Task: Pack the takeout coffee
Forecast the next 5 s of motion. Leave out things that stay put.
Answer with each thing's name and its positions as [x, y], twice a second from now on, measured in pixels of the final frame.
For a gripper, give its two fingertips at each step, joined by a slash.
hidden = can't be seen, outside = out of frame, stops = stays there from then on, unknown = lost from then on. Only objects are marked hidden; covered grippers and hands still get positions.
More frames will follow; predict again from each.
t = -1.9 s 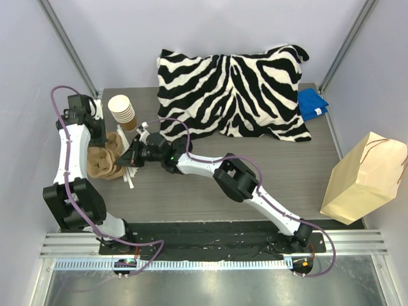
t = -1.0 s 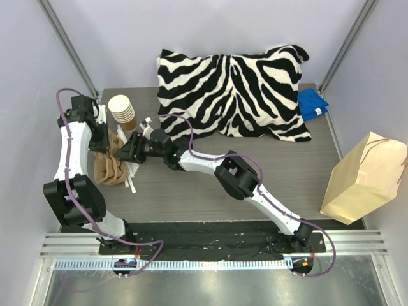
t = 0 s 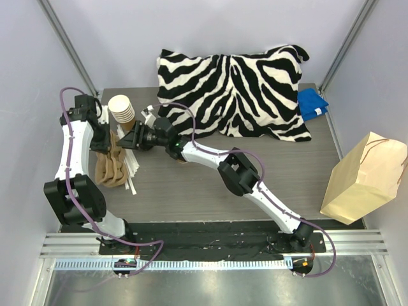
brown pulp cup carrier: [107, 157] [107, 158] [105, 158] [103, 150] [98, 141] [97, 140] stops
robot's left gripper: [106, 153]/[106, 153] [107, 153]/[107, 153] [105, 153]/[105, 153] [99, 144]/[99, 144] [94, 134]/[94, 134] stops
robot's right gripper: [116, 145]/[121, 147] [109, 151]/[114, 153] [113, 154]/[113, 154] [112, 153]/[118, 155] [115, 156]/[122, 158] [116, 157]/[125, 158] [112, 147]/[122, 148] [109, 158]/[116, 158] [110, 159]/[117, 159] [111, 161]/[115, 161] [114, 162]/[114, 162]

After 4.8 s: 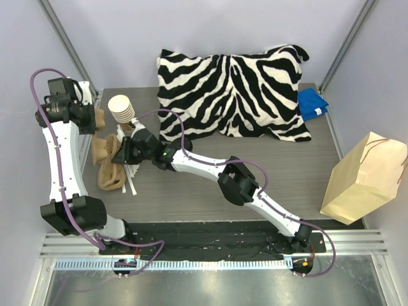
brown pulp cup carrier: [96, 138] [96, 138] [96, 138] [97, 137] [99, 132] [124, 147] [155, 177] [167, 193] [168, 197] stops
robot's left gripper: [94, 132]/[94, 132] [94, 132]/[94, 132] [93, 132]/[93, 132] [93, 132]/[93, 132] [96, 126]/[96, 126] [114, 126]/[114, 126] [156, 179]/[156, 179] [176, 182]/[176, 182] [186, 165]/[197, 183] [182, 159]/[193, 178] [183, 158]/[194, 177]
robot's right gripper: [112, 162]/[116, 162] [111, 160]/[111, 160] [109, 157]/[109, 157] [109, 162]/[114, 163] [109, 155]/[121, 157] [135, 112]/[147, 113] [221, 86]/[236, 88] [250, 95]/[268, 95] [306, 102]/[335, 95] [340, 151]/[376, 149] [343, 166]/[377, 170]

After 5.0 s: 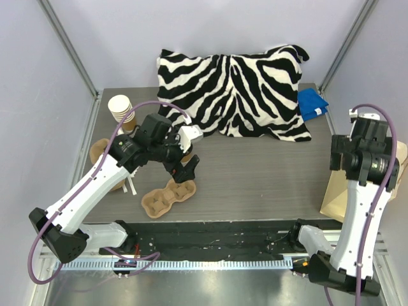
paper bag with handles: [364, 178] [361, 177] [340, 163] [296, 144] [277, 151] [281, 151] [273, 150] stops
robot's left gripper: [183, 157]/[195, 177] [181, 153]/[193, 172] [178, 150]/[191, 170] [159, 140]/[176, 152] [157, 142]/[174, 154] [155, 148]/[172, 159] [158, 155]/[174, 167] [172, 162]/[179, 180] [190, 171]/[183, 188] [192, 178]/[185, 188] [191, 181]/[188, 184]
robot's right gripper: [342, 164]/[374, 168] [341, 156]/[359, 160] [336, 152]/[336, 152] [298, 138]/[298, 138] [281, 147]/[281, 147] [277, 151]/[277, 151] [248, 140]/[266, 144] [248, 116]/[267, 112] [264, 107]/[285, 102] [272, 105]/[291, 105] [277, 90]/[298, 88]

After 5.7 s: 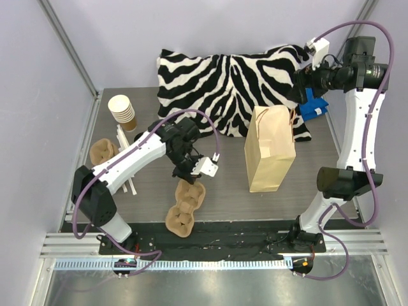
brown pulp cup carrier: [186, 207] [191, 212] [194, 204] [210, 146] [211, 114] [212, 82] [218, 92] [222, 125] [225, 143] [220, 160] [215, 177]
paper bag with handles: [270, 149] [270, 149] [269, 149] [238, 150] [232, 145] [225, 140] [223, 139] [223, 142] [224, 160] [221, 170] [217, 180]
robot's left gripper: [194, 184]/[194, 184] [195, 186]/[195, 186] [193, 176]/[193, 176] [202, 122]/[202, 122] [199, 111]/[199, 111] [180, 64]/[180, 64] [201, 85]/[201, 85] [213, 118]/[213, 118] [219, 126]/[219, 126] [219, 153]/[219, 153] [216, 170]/[216, 170]
robot's right gripper: [287, 97]/[302, 85] [267, 110]/[274, 97] [269, 109]/[269, 109] [250, 113]/[250, 113] [245, 117]/[245, 117] [246, 112]/[246, 112] [248, 111]/[248, 111] [245, 118]/[245, 118] [238, 128]/[238, 128] [230, 134]/[230, 134] [223, 144]/[223, 144]

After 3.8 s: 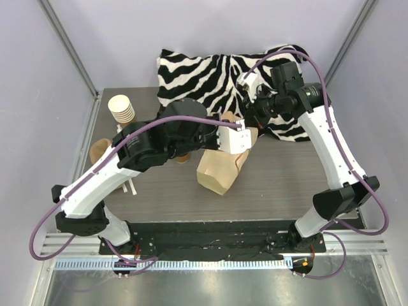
brown pulp cup carrier: [226, 137] [222, 154] [217, 172] [213, 189] [211, 193] [210, 195] [209, 196] [209, 197] [207, 199] [208, 205] [212, 200]
paper bag with handles: [226, 156] [222, 166] [218, 176] [216, 186] [215, 189] [213, 190] [212, 190] [210, 191] [208, 193] [207, 197] [210, 194]
robot's left gripper: [219, 123]/[219, 123] [221, 144]/[221, 144] [218, 164]/[218, 164] [217, 179]/[217, 179] [216, 183]/[216, 183] [214, 186]/[214, 186] [214, 180]/[213, 189] [221, 169]/[220, 189] [223, 158]/[222, 181] [217, 132]/[222, 162] [215, 142]/[218, 171]
robot's right gripper: [242, 124]/[242, 124] [231, 132]/[231, 132] [225, 140]/[225, 140] [224, 150]/[224, 150] [224, 154]/[224, 154] [224, 156]/[224, 156] [224, 157]/[224, 157] [224, 159]/[224, 159] [225, 159]/[225, 159] [236, 160]/[236, 160] [239, 157]/[239, 157]

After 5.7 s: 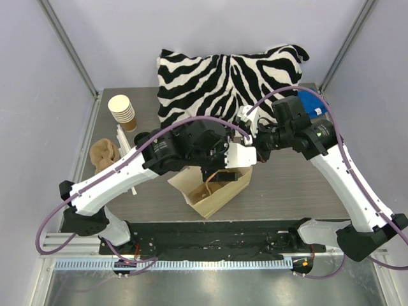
brown pulp cup carrier: [215, 193] [216, 194] [217, 194] [217, 194] [217, 194] [221, 194] [224, 194] stops
paper bag with handles: [212, 186] [215, 186] [220, 186] [221, 186] [221, 186] [225, 186] stops
robot's left gripper: [223, 145]/[224, 172] [221, 146]/[216, 172] [221, 138]/[212, 160] [221, 129]/[214, 151] [221, 125]/[220, 150] [226, 126]/[234, 157] [205, 104]/[220, 127] [171, 117]/[190, 125] [167, 137]/[187, 142] [170, 142]/[189, 147] [173, 142]/[189, 147]
robot's right gripper: [240, 156]/[240, 156] [241, 159]/[241, 159] [242, 162]/[242, 162] [244, 164]/[244, 164] [245, 163]/[245, 163] [245, 159]/[245, 159] [249, 156]/[249, 156] stops

